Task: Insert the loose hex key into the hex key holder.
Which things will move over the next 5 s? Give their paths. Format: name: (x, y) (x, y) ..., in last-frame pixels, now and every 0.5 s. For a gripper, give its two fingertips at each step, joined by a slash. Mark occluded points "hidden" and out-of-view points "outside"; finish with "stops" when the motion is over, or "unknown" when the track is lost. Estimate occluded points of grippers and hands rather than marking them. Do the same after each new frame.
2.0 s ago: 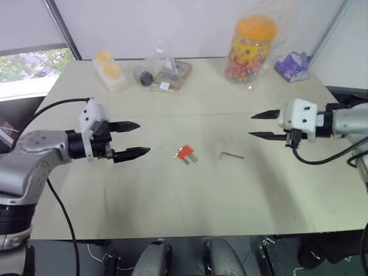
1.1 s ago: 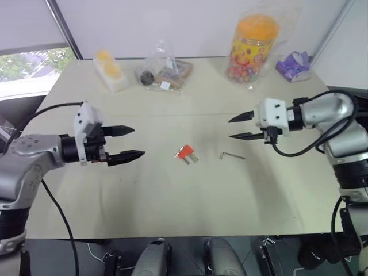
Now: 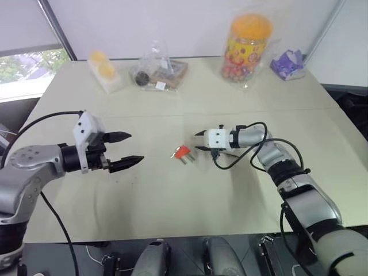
orange hex key holder: (185, 153) (181, 154) (181, 154) (180, 154) (180, 154) (178, 155) (177, 155) (177, 155) (187, 142) (185, 116) (181, 100)
left gripper: (132, 136)/(144, 157) (132, 137)/(144, 159) (131, 139)/(143, 162) (131, 138)/(144, 160) (132, 137)/(144, 159) (132, 136)/(145, 158) (132, 137)/(145, 159) (133, 139)/(146, 161) (131, 125)/(145, 145) (143, 98)/(158, 116) (168, 92)/(180, 110)
right gripper: (194, 135)/(194, 147) (187, 144)/(187, 156) (182, 145)/(182, 158) (186, 145)/(186, 157) (190, 144)/(190, 156) (184, 146)/(184, 158) (181, 147)/(181, 159) (182, 148)/(182, 158) (192, 135)/(191, 145) (191, 108)/(191, 120) (189, 93)/(188, 105)

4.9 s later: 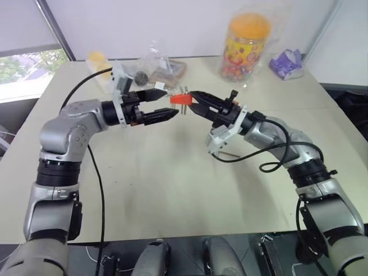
orange hex key holder: (181, 100) (180, 101) (180, 102) (181, 102) (182, 102) (182, 102) (183, 103) (181, 96) (179, 92) stops
L-shaped metal hex key: (231, 155) (231, 155) (231, 155) (231, 155) (231, 155) (231, 155) (231, 155) (231, 155) (231, 155) (231, 155) (227, 137)
left gripper: (167, 93)/(179, 111) (170, 89)/(183, 108) (175, 93)/(184, 105) (179, 97)/(185, 102) (180, 97)/(186, 102) (180, 97)/(186, 103) (181, 98)/(187, 103) (179, 93)/(185, 97) (178, 90)/(183, 92) stops
right gripper: (189, 93)/(188, 105) (188, 93)/(187, 106) (187, 94)/(187, 106) (188, 94)/(188, 106) (189, 93)/(189, 106) (190, 92)/(189, 110) (192, 89)/(189, 115) (216, 106)/(213, 134) (225, 132)/(222, 156) (224, 145)/(222, 155) (222, 133)/(220, 135)

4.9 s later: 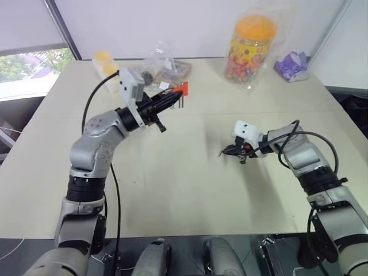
L-shaped metal hex key: (229, 153) (216, 74) (206, 52) (196, 52) (187, 62) (187, 64) (187, 66) (187, 66) (186, 67) (190, 70) (188, 83)
right gripper: (223, 150)/(221, 152) (218, 64)/(214, 66) (208, 40)/(205, 42) (198, 38)/(194, 40) (189, 48)/(186, 51) (189, 50)/(185, 53) (189, 51)/(185, 54) (189, 52)/(185, 55) (201, 47)/(180, 60) (218, 45)/(186, 63) (221, 52)/(190, 73)

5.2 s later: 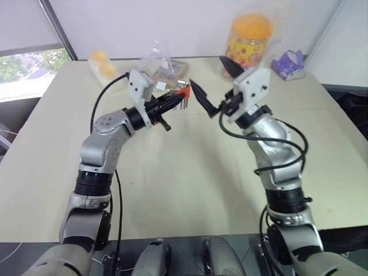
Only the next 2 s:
orange hex key holder: (182, 94) (199, 110) (208, 146) (204, 153) (204, 157)
L-shaped metal hex key: (186, 92) (204, 109) (213, 147) (209, 153) (209, 156)
left gripper: (180, 92)/(185, 95) (197, 107)/(202, 110) (206, 141)/(211, 144) (183, 141)/(194, 145) (167, 133)/(182, 142)
right gripper: (220, 56)/(190, 79) (244, 99)/(224, 122) (260, 113)/(242, 137) (257, 111)/(240, 136) (254, 112)/(239, 139)

